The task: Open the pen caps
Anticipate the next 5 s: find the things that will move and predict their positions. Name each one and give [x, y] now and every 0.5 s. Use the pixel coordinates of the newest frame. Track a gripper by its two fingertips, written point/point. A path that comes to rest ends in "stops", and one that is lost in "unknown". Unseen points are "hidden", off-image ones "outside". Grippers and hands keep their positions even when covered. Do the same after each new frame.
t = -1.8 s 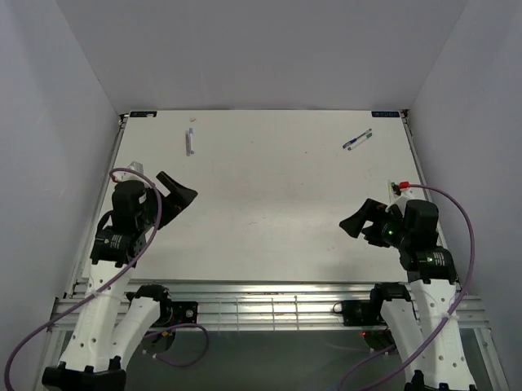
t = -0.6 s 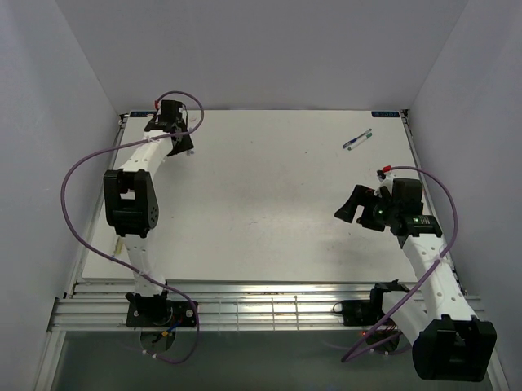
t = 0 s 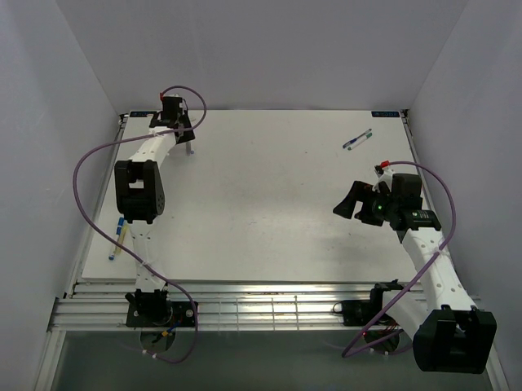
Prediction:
purple pen body: [188, 144] [188, 144] [188, 144] [188, 144] [188, 144] [184, 144] [196, 151] [224, 183] [241, 209] stops
translucent purple pen cap: hidden hidden hidden hidden hidden hidden [201, 143] [225, 170] [245, 195] stops
robot's left gripper: [179, 140]/[189, 138] [180, 140]/[188, 138] [181, 143]/[186, 142] [182, 145]/[187, 144] [184, 148]/[187, 147] [182, 148]/[183, 148] [182, 153]/[183, 152] [237, 198]/[238, 197] [240, 213]/[241, 213] stops
robot's right gripper: [335, 209]/[354, 215] [334, 208]/[354, 213] [334, 208]/[354, 213] [334, 208]/[354, 213] [334, 208]/[353, 212] [334, 208]/[353, 213] [319, 211]/[339, 215] [278, 214]/[294, 215] [252, 211]/[262, 212] [242, 205]/[249, 205] [237, 207]/[238, 207]

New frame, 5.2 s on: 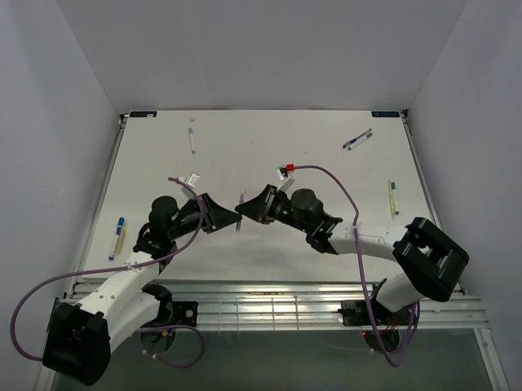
purple pen body: [240, 212] [246, 222] [242, 231] [240, 230] [240, 230] [240, 227] [238, 220] [246, 232] [265, 230] [294, 235] [294, 247]
translucent purple pen cap: [242, 196] [245, 206] [240, 216] [237, 216] [237, 216] [237, 213] [232, 203] [232, 194] [235, 194] [252, 236] [253, 256]
robot's left gripper: [239, 217]/[241, 216] [237, 212]/[242, 210] [238, 210]/[242, 209] [240, 211]/[241, 210] [240, 210]/[241, 210] [240, 208]/[241, 208] [231, 198]/[233, 197] [233, 185]/[234, 184] [235, 190]/[236, 189] [253, 235]/[255, 235] [256, 256]/[258, 255]
robot's right gripper: [237, 207]/[237, 207] [242, 218]/[243, 218] [237, 227]/[238, 226] [234, 226]/[235, 226] [232, 226]/[236, 225] [235, 227]/[236, 227] [234, 217]/[235, 217] [238, 243]/[239, 243] [265, 226]/[266, 226] [294, 236]/[296, 236] [292, 248]/[294, 248]

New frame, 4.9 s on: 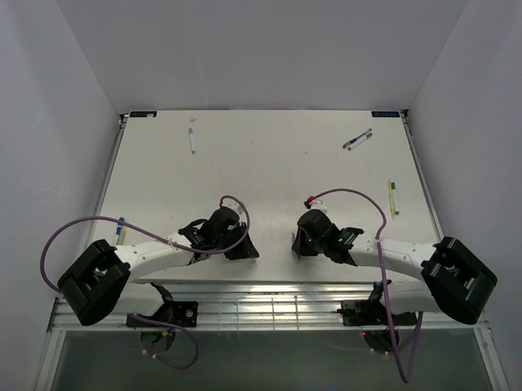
purple pen body: [296, 247] [286, 248] [283, 248] [282, 248] stops
translucent purple pen cap: [253, 256] [255, 257] [258, 257] [260, 257] stops
robot's left gripper: [255, 254]/[257, 254] [257, 258]/[259, 258] [260, 256]/[261, 255] [259, 255]/[262, 255] [260, 254]/[265, 253] [257, 253]/[265, 251] [245, 251]/[259, 249] [239, 238]/[252, 235] [219, 169]/[232, 163] [194, 147]/[204, 142] [189, 138]/[198, 134]
robot's right gripper: [294, 246]/[296, 247] [284, 246]/[285, 246] [281, 245]/[285, 246] [282, 246]/[287, 246] [282, 246]/[287, 246] [280, 246]/[287, 246] [278, 246]/[288, 246] [274, 241]/[289, 240] [275, 237]/[300, 232] [286, 230]/[307, 225] [289, 224]/[309, 221]

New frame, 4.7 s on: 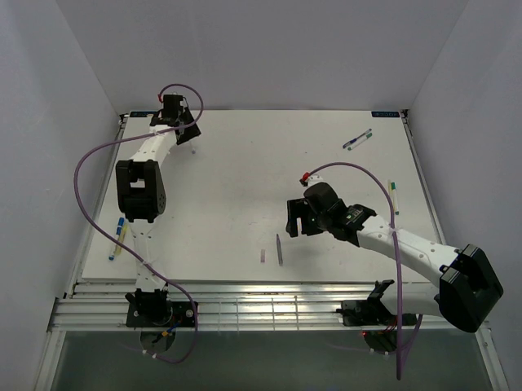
white marker body: [192, 142] [192, 142] [192, 142] [192, 142] [193, 142] [201, 150] [217, 169] [232, 189] [235, 192] stops
lavender marker cap: hidden hidden hidden hidden hidden hidden [218, 154] [235, 172] stops
robot's left gripper: [188, 139]/[198, 134] [189, 141]/[198, 137] [188, 141]/[195, 139] [190, 143]/[194, 142] [191, 143]/[193, 143] [194, 152]/[196, 151] [215, 170]/[216, 169] [234, 189]/[235, 188] [235, 193]/[236, 192] stops
robot's right gripper: [288, 228]/[308, 224] [290, 220]/[310, 217] [291, 219]/[310, 215] [291, 218]/[309, 215] [292, 220]/[309, 218] [279, 196]/[298, 193] [270, 199]/[284, 201] [254, 186]/[262, 191] [240, 190]/[245, 193] [235, 187]/[240, 191] [233, 186]/[236, 189]

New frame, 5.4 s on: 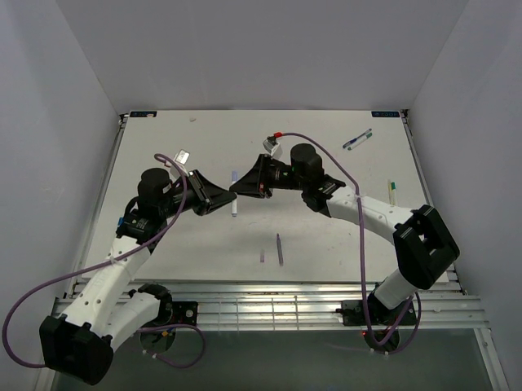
white marker body: [234, 195] [239, 211] [240, 220] [236, 221] [236, 220] [235, 220] [236, 218] [239, 224] [239, 218] [245, 223] [257, 250]
lavender marker cap: [234, 176] [237, 191] [236, 200] [232, 202] [231, 202] [230, 202] [226, 202] [230, 209] [232, 200] [234, 206] [243, 236]
robot's left gripper: [235, 197]/[236, 195] [229, 200]/[236, 192] [231, 197]/[236, 192] [233, 199]/[236, 195] [234, 198]/[235, 197] [231, 201]/[233, 200] [225, 200]/[226, 198] [229, 207]/[230, 205] [233, 200]/[234, 198] [230, 184]/[231, 183] [221, 163]/[226, 159]
robot's right gripper: [230, 189]/[230, 190] [234, 207]/[235, 208] [233, 215]/[234, 215] [229, 213]/[229, 213] [228, 213]/[229, 214] [227, 219]/[228, 220] [232, 215]/[233, 215] [231, 226]/[231, 226] [233, 219]/[233, 220] [238, 212]/[239, 211] [254, 249]/[255, 249]

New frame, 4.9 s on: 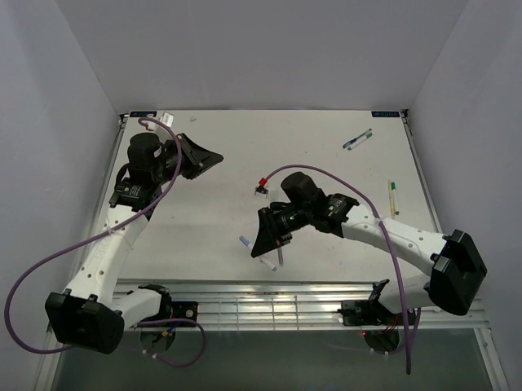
white marker body: [259, 254] [253, 237] [248, 220] [247, 217] [245, 216] [245, 216] [253, 213] [248, 222] [270, 235] [296, 243] [299, 246]
lavender marker cap: [244, 240] [240, 223] [236, 205] [234, 203] [234, 202] [234, 202] [242, 199] hidden hidden hidden hidden
robot's left gripper: [221, 157]/[222, 156] [231, 197]/[240, 186] [232, 203]/[238, 196] [233, 203]/[238, 196] [233, 204]/[240, 196] [235, 203]/[236, 201] [240, 201]/[242, 199] [235, 184]/[236, 183] [234, 179]/[235, 178] [249, 246]/[251, 245] [249, 254]/[251, 254]
robot's right gripper: [252, 254]/[253, 253] [244, 223]/[246, 222] [242, 218]/[244, 217] [239, 218]/[241, 218] [236, 215]/[238, 215] [236, 214]/[237, 214] [247, 213]/[249, 212] [238, 222]/[239, 222] [255, 225]/[256, 225] [293, 240]/[295, 240] [294, 243]/[296, 243]

